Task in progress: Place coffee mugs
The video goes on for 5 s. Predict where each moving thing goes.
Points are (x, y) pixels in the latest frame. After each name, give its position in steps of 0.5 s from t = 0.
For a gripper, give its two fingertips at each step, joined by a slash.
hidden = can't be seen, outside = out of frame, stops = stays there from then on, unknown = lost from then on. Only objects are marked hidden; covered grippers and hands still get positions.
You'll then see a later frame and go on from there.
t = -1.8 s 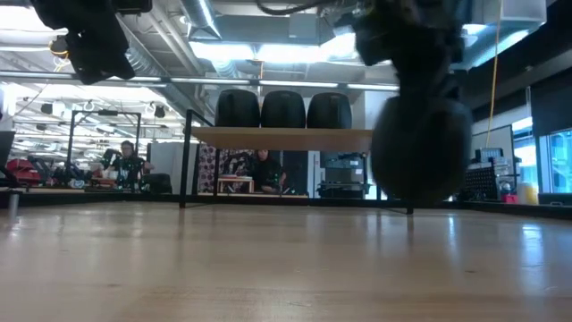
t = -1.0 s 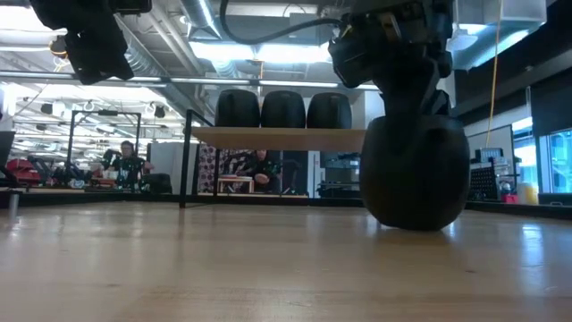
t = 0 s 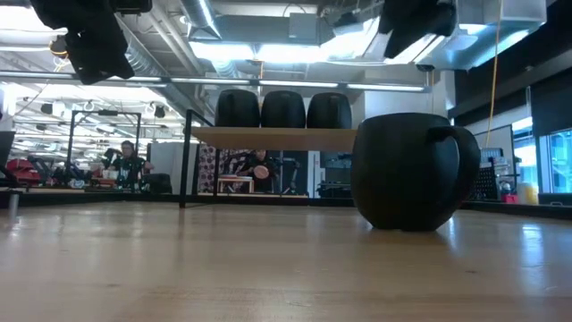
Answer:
black mug: (408, 172) (408, 172) (408, 172) (408, 172) (378, 170) (319, 168) (260, 166) (232, 165) (232, 165) (231, 162) (222, 150)
robot's left gripper: (130, 73)/(124, 50) (131, 73)/(124, 49) (157, 39)/(153, 11) (178, 39)/(177, 12) (183, 52)/(181, 28) (188, 63)/(187, 41) (194, 100)/(194, 81) (207, 70)/(210, 53) (208, 116)/(216, 109) (212, 142)/(220, 136) (213, 151)/(214, 150)
robot's right gripper: (381, 34)/(387, 55) outside/(435, 28) (521, 34)/(522, 54) (516, 159)/(512, 159) (439, 166)/(430, 164) (374, 172)/(373, 176) (306, 174)/(314, 176) (319, 133)/(324, 136) (374, 110)/(378, 115) (378, 107)/(384, 113) (367, 102)/(374, 109)

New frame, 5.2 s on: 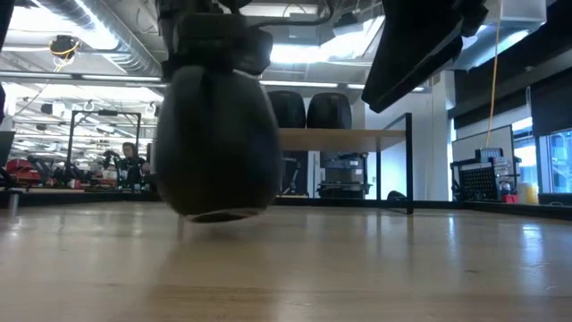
black mug: (218, 145) (204, 92) (202, 64) (205, 92) (211, 130) (219, 164) stops
robot's left gripper: (216, 150)/(216, 150) (203, 88)/(203, 88) (211, 73)/(211, 73) (214, 103)/(214, 103) (210, 145)/(210, 145) (216, 155)/(217, 155) (208, 117)/(209, 113) (136, 17)/(128, 9) outside outside outside
robot's right gripper: (366, 102)/(373, 109) (369, 103)/(377, 111) (374, 103)/(388, 116) (371, 100)/(385, 113) (377, 101)/(390, 116) (376, 112)/(390, 127) (368, 99)/(385, 119) outside/(300, 16) (215, 47)/(282, 83) (190, 127)/(253, 154) (203, 134)/(253, 155)

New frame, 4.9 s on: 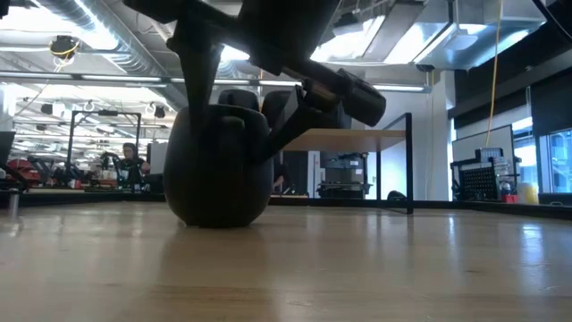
black mug: (219, 166) (224, 166) (230, 164) (246, 139) (293, 76) (307, 70) (312, 78) (318, 84) (333, 82) (347, 80) (356, 82)
robot's right gripper: (199, 134)/(255, 158) (222, 164)/(242, 171) (223, 174)/(235, 177) (233, 157)/(244, 160) (308, 74)/(316, 75) (315, 50)/(321, 51) (320, 72)/(325, 73) (323, 78)/(328, 78) (325, 63)/(330, 64) (351, 50)/(356, 50) (364, 81)/(369, 83)

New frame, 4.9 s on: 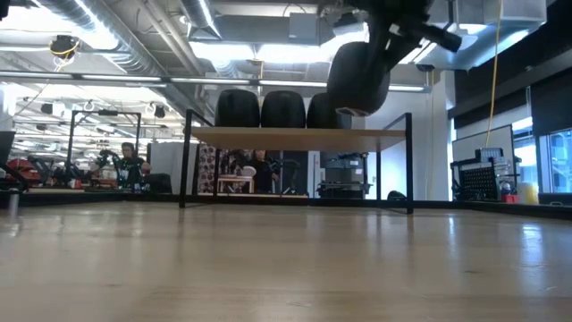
black mug: (358, 79) (349, 95) (341, 97) (343, 98) (342, 99) stops
robot's right gripper: (366, 75)/(371, 78) (353, 91)/(358, 93) (346, 94)/(351, 95) (351, 95)/(356, 97) (345, 98)/(353, 100) (334, 99)/(350, 104) (334, 93)/(356, 100) (341, 72)/(363, 82) (358, 13)/(378, 34) outside/(463, 4) outside

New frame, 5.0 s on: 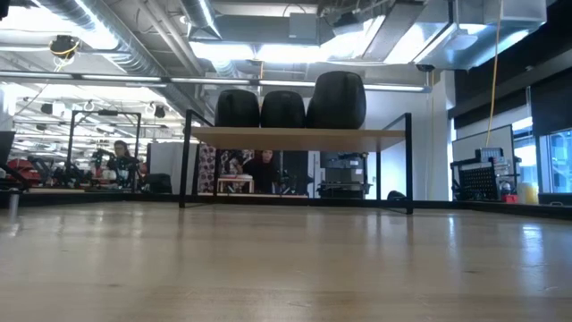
black mug with white sticker: hidden hidden hidden hidden (570, 152) (450, 146) (394, 130) (339, 114) (338, 128) (371, 161) (377, 168)
robot's right gripper: outside outside outside outside outside (421, 84)/(421, 84) (371, 89)/(371, 89) (336, 80)/(336, 80) (317, 69)/(317, 69) (365, 123)/(365, 123) (367, 127)/(368, 129)

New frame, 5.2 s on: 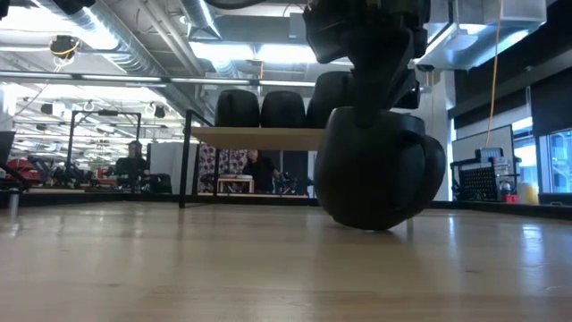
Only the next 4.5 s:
black mug with white sticker: (376, 168) (362, 170) (359, 170) (359, 170) (359, 170) (357, 169) (333, 143) (305, 112) (286, 89) (273, 73)
robot's right gripper: (363, 128)/(364, 130) (353, 125)/(360, 139) (344, 74)/(360, 106) (420, 36)/(439, 70) (419, 128)/(439, 142) (400, 164)/(411, 171) (387, 153)/(391, 156) (309, 35)/(315, 39) (262, 24)/(268, 26) (274, 56)/(279, 58)

